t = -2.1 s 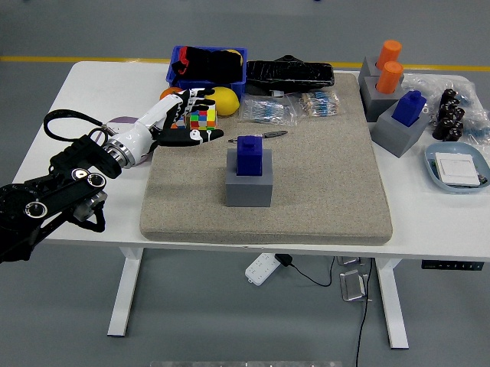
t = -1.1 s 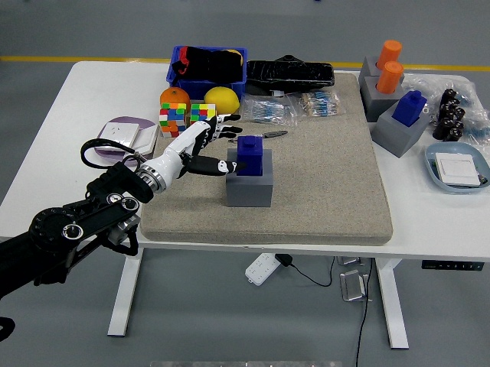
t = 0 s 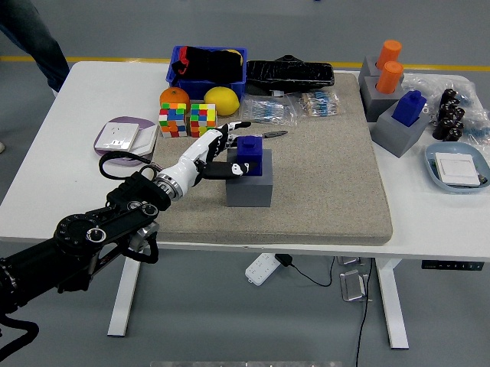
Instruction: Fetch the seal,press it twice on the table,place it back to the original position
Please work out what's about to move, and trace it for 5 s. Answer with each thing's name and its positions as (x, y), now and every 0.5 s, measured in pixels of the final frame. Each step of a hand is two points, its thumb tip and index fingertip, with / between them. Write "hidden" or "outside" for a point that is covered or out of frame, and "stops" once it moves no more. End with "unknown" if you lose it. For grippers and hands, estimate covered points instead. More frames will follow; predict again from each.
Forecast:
blue square seal: (250, 156) (249, 153) (248, 150) (224, 120) (186, 143) (169, 161) (166, 159) (200, 140) (237, 137) (248, 140) (249, 144)
black and white robot hand: (256, 164)/(250, 124) (256, 158)/(250, 122) (255, 151)/(248, 117) (229, 125)/(221, 87) (193, 146)/(180, 115) (177, 163)/(163, 134) (174, 160)/(160, 133) (206, 143)/(198, 111) (243, 142)/(240, 106) (255, 145)/(252, 109) (256, 150)/(253, 114)

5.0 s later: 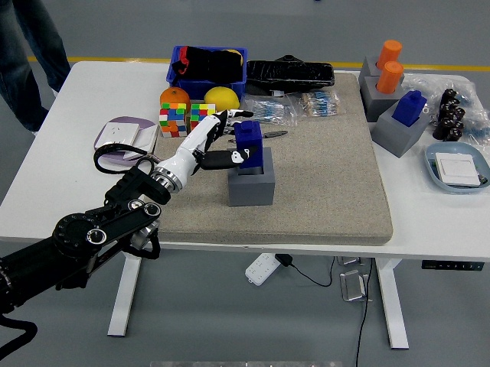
blue square seal: (249, 144) (249, 150) (251, 152) (252, 152) stops
black and white robot hand: (256, 150)/(253, 114) (256, 155)/(253, 119) (258, 157)/(255, 121) (260, 158)/(257, 123) (260, 157)/(258, 122) (261, 158)/(259, 123) (260, 157)/(259, 121) (260, 156)/(260, 121) (263, 158)/(263, 122) (261, 158)/(263, 122) (261, 162)/(263, 126)

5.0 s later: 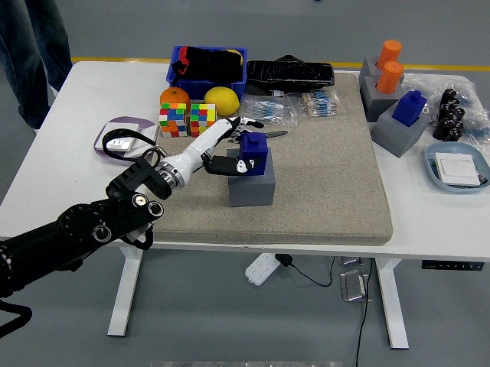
black and white robot hand: (261, 162)/(263, 126) (260, 162)/(262, 126) (260, 166)/(261, 128) (260, 170)/(258, 123) (252, 154)/(241, 103) (210, 116)/(186, 73) (132, 84)/(99, 43) (103, 83)/(65, 42) (94, 83)/(56, 43) (91, 85)/(54, 43) (96, 87)/(59, 45)

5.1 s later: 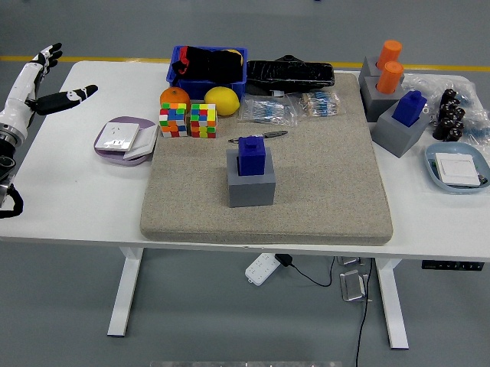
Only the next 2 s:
black and white robot hand: (97, 88)/(60, 45) (100, 86)/(64, 41) (102, 87)/(68, 42) stops

